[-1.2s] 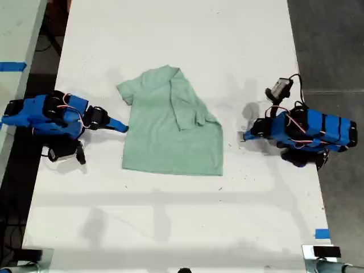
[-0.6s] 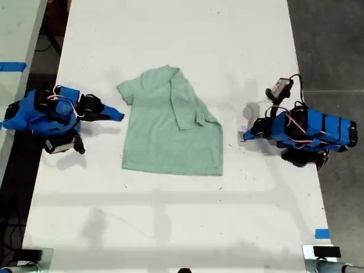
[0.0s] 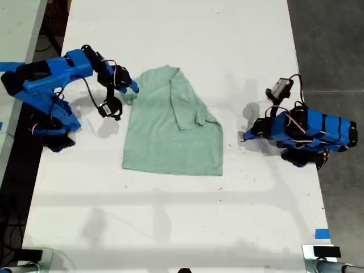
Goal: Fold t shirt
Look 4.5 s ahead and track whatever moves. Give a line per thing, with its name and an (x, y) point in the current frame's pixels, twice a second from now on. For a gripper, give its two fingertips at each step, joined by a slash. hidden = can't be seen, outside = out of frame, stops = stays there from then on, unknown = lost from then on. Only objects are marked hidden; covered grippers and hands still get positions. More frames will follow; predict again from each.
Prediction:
robot's left gripper: (132, 87)/(139, 87) (124, 84)/(132, 83) (146, 76)/(147, 76) (164, 76)/(166, 75) (126, 94)/(126, 94) (132, 111)/(132, 111) stops

